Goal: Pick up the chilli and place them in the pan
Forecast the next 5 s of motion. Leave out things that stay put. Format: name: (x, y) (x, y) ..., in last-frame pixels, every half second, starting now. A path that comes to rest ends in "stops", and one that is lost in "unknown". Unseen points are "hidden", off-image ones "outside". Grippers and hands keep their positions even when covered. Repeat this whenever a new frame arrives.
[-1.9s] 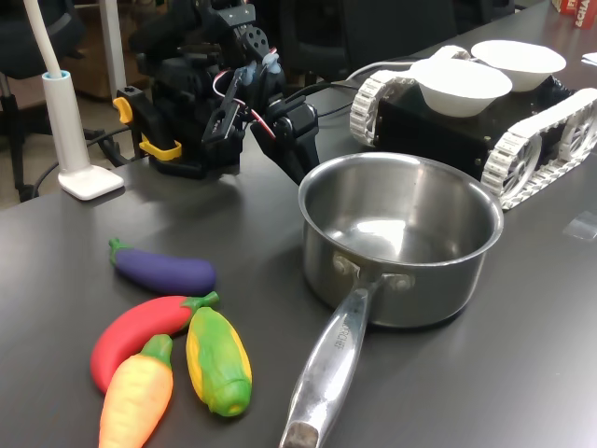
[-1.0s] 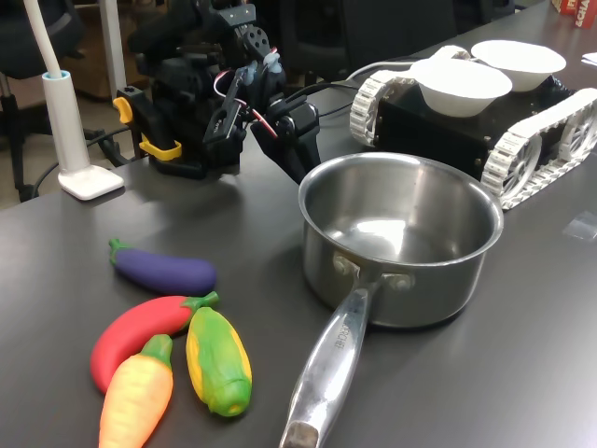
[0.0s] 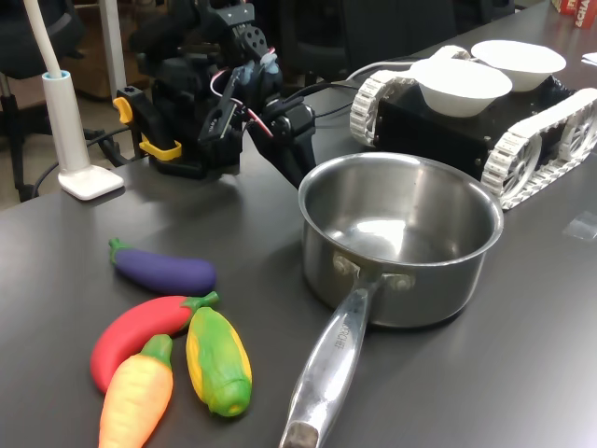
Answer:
robot's right gripper: (314, 185) (301, 175) (297, 164) (297, 112) (283, 66) (260, 26) (223, 36) (163, 69) (108, 108) (84, 160) (82, 201)

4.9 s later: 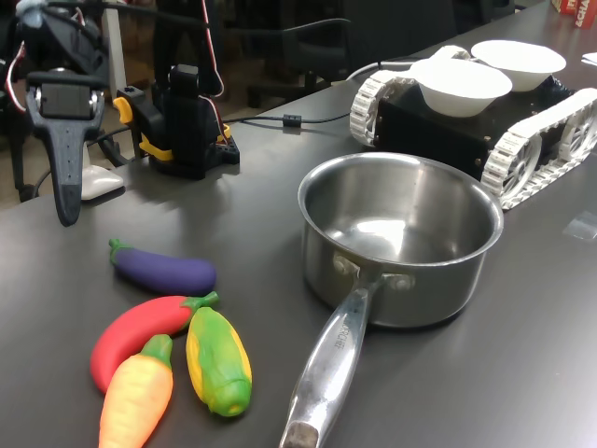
red chilli pepper: (142, 330) (142, 330) (142, 330) (143, 330) (141, 325) (137, 316) (114, 254) (110, 168) (155, 97) (226, 86) (298, 106)
robot's right gripper: (81, 195) (88, 226) (142, 274) (156, 291) (158, 308) (139, 306) (116, 252) (115, 162) (162, 59) (262, 16) (344, 47)

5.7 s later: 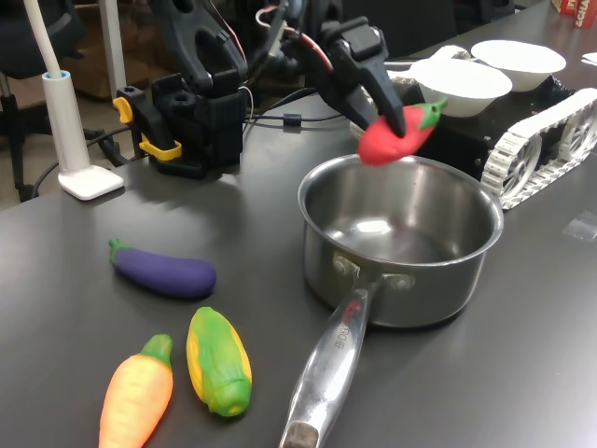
red chilli pepper: (398, 134) (403, 161) (398, 186) (401, 236) (390, 249) (380, 261) stops
robot's right gripper: (401, 118) (409, 156) (396, 185) (404, 174) (404, 130) (386, 62) (359, 39) (350, 51) (344, 91) (330, 129) (320, 167)

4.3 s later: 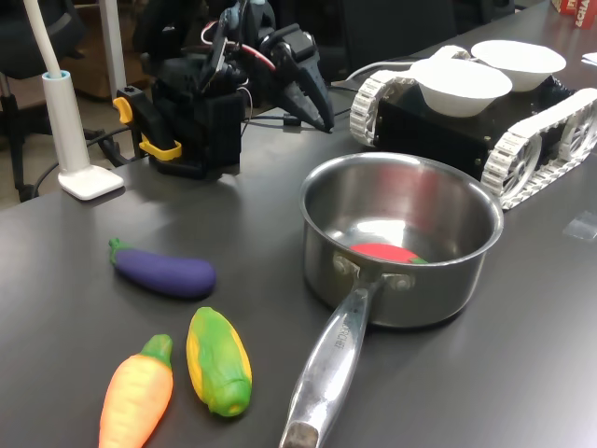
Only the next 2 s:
robot's right gripper: (337, 111) (324, 154) (319, 182) stops

